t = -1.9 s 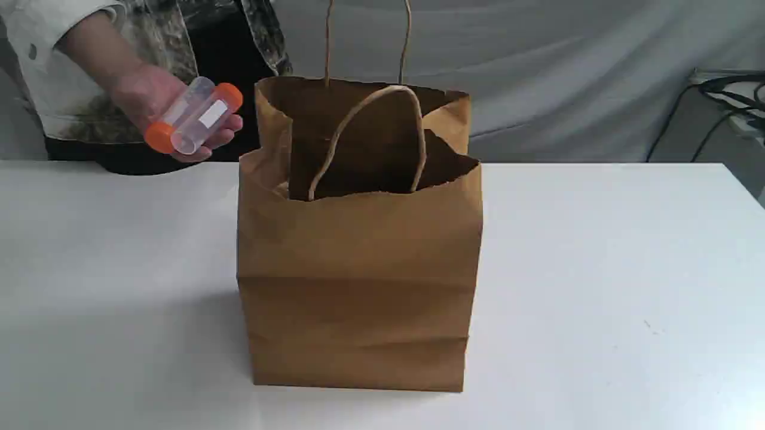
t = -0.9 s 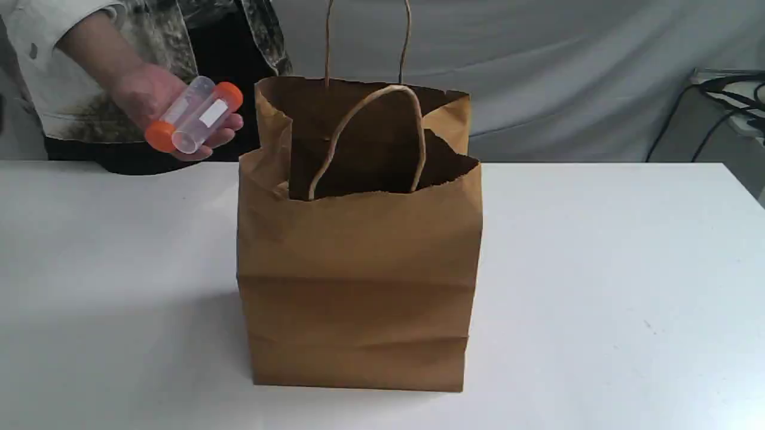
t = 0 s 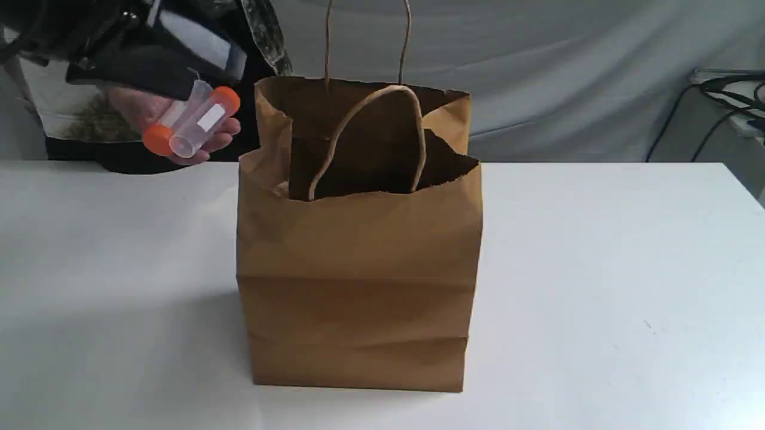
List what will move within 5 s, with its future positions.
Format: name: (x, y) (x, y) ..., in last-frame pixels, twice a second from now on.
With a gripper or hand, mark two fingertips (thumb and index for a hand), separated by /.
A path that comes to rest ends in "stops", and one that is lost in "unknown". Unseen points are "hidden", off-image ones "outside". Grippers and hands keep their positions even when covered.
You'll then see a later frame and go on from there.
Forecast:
brown paper bag: (361, 237) (361, 237) (361, 237) (361, 237) (359, 237) (356, 231) (391, 224) (402, 223) (401, 223) (400, 223) (407, 219)
clear tube with orange cap: (177, 117) (177, 118) (177, 122) (178, 124) (178, 124) (179, 125) (181, 128) (178, 129) stops
clear tube with orange cap: (204, 122) (204, 123) (204, 127) (205, 129) (206, 129) (207, 130) (209, 134) (205, 134) stops
left gripper: (245, 55)/(238, 82) (294, 20)/(289, 44) (310, 35)/(298, 53) (311, 77)/(296, 95) (306, 99)/(293, 114) (310, 98)/(296, 116) (316, 90)/(305, 115) (319, 89)/(307, 116) (321, 90)/(308, 117) stops
right gripper: outside outside outside outside outside outside outside outside outside (636, 4)/(628, 26) (588, 12)/(583, 47)
hand on the left: (195, 97)/(238, 125) (195, 99)/(238, 128) (195, 102)/(238, 131) (196, 104)/(238, 133) (196, 104)/(238, 133) (197, 105)/(239, 134) (199, 108)/(242, 139) (196, 109)/(238, 139) stops

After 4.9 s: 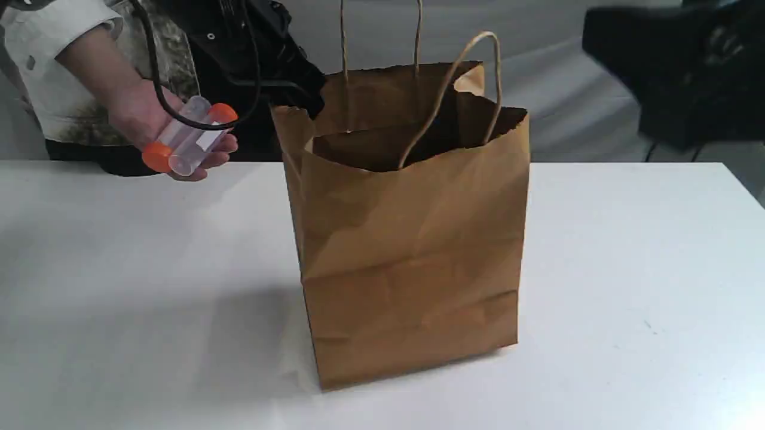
brown paper bag: (406, 220) (410, 214) (410, 214) (411, 214) (411, 213) (407, 206) (402, 201) (404, 202) (408, 203) (411, 201) (415, 199)
left gripper: (325, 91)/(313, 117) (327, 93)/(318, 115) (328, 94)/(319, 115) (329, 94)/(320, 115) (330, 94)/(320, 114) (330, 83)/(320, 101) (331, 66)/(320, 83) (332, 72)/(322, 91) (331, 83)/(321, 105) (321, 85)/(308, 105) (310, 86)/(295, 104)
right gripper: (588, 12)/(583, 47) outside outside outside (488, 49)/(495, 75) (507, 24)/(512, 56) (503, 20)/(511, 44) (482, 57)/(487, 87) (477, 69)/(478, 117) (457, 44)/(466, 86) (438, 19)/(453, 54)

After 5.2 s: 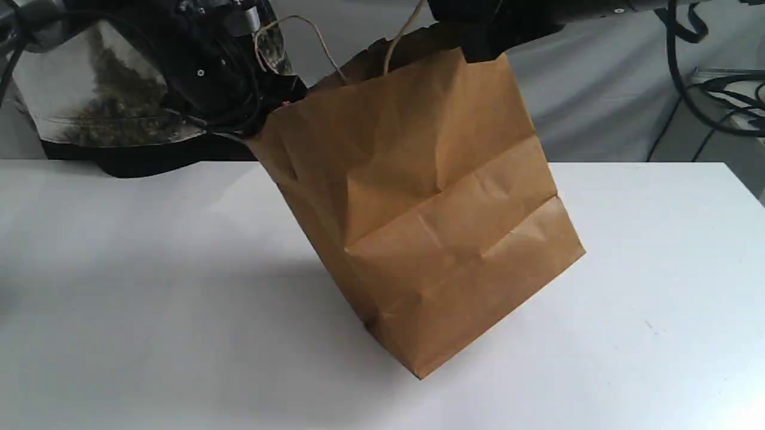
brown paper bag: (416, 198) (396, 189) (377, 179) (358, 179) (367, 203) (371, 209) stops
left gripper: (306, 87)/(289, 104) (294, 69)/(280, 85) (282, 50)/(270, 67) (287, 30)/(263, 74) (301, 45)/(280, 95) (297, 45)/(281, 81) (290, 35)/(277, 66) (287, 26)/(275, 60) outside outside outside
right gripper: (430, 10)/(448, 42) (425, 13)/(439, 41) (420, 17)/(430, 41) (429, 96)/(438, 121) (416, 122)/(427, 144) (421, 100)/(430, 121) (445, 117)/(454, 139) (513, 125)/(522, 151) (635, 74)/(637, 104) outside outside
hand on the left: outside outside (133, 137)/(135, 162) (123, 146)/(126, 169) (92, 148)/(97, 166) (89, 131)/(92, 146) (118, 106)/(115, 121) (151, 82)/(142, 99) (163, 64)/(158, 81) (167, 66)/(164, 76) (172, 80)/(169, 94)
hand on the right: outside outside outside outside outside (301, 93)/(311, 112) (318, 91)/(327, 110) (341, 85)/(349, 105) (357, 76)/(365, 98) (362, 76)/(371, 98) (368, 80)/(375, 102)

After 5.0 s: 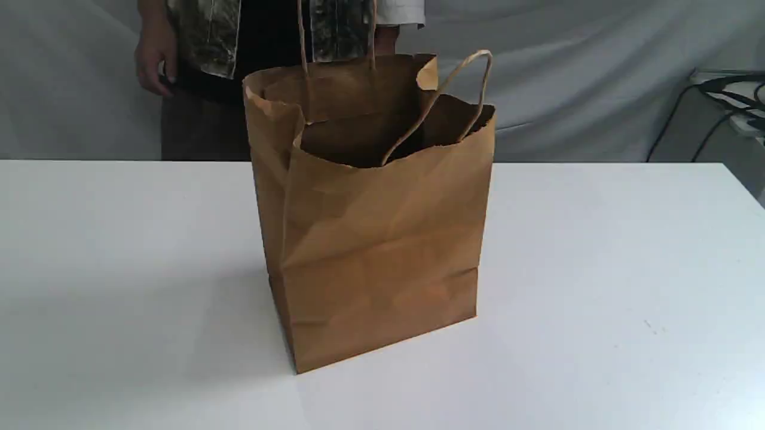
hand on the left: (172, 80)/(169, 94) (180, 86)/(177, 103) (184, 93)/(182, 110) (175, 88)/(173, 106) (171, 81)/(168, 97) (176, 81)/(172, 97) (181, 83)/(178, 100) (182, 83)/(178, 100) (184, 83)/(180, 101) stops

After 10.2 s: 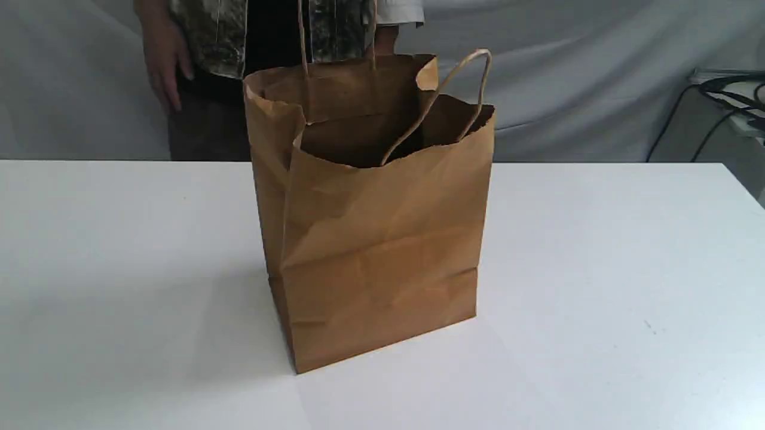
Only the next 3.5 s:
hand on the left: (191, 78)/(179, 110) (191, 78)/(180, 110) (191, 78)/(180, 111) (167, 82)/(145, 116) (140, 82)/(109, 117) (123, 83)/(95, 119) (137, 83)/(114, 119) (157, 80)/(147, 116)
hand on the right: (368, 81)/(375, 103) (368, 81)/(375, 102) (368, 80)/(375, 102) (387, 81)/(398, 108) (399, 81)/(412, 111) (391, 81)/(400, 110) (391, 81)/(399, 110) (406, 80)/(415, 110)

